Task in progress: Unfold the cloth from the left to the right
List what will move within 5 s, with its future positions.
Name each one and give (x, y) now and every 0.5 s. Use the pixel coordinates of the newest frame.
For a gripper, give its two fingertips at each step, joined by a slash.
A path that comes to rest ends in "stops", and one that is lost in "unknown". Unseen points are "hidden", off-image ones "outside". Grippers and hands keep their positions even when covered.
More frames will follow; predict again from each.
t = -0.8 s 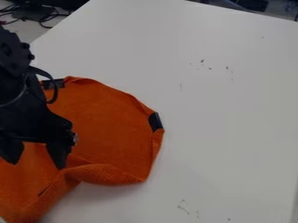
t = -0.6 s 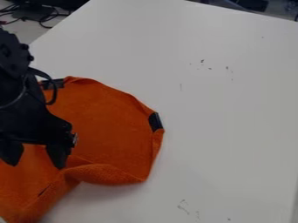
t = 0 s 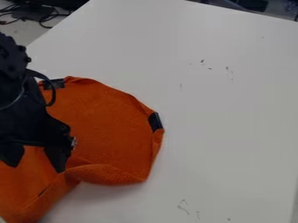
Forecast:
black robot gripper: (15, 167)/(60, 173) (20, 147)/(63, 153) (44, 124)/(81, 130) (65, 121)/(97, 127) (81, 113)/(109, 119) (95, 96)/(121, 103) (109, 77)/(132, 83) (102, 78)/(128, 88) (88, 92)/(117, 102) (84, 110)/(112, 118) (88, 107)/(115, 113)

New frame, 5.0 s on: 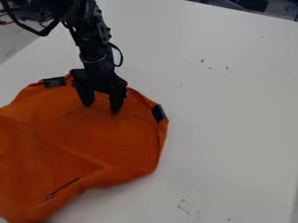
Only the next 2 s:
orange cloth: (71, 139) (74, 134) (77, 129) (78, 128) (77, 131)
black robot gripper: (88, 107)/(115, 113) (96, 95)/(121, 101) (104, 83)/(128, 89) (110, 76)/(133, 82) (105, 81)/(129, 88)

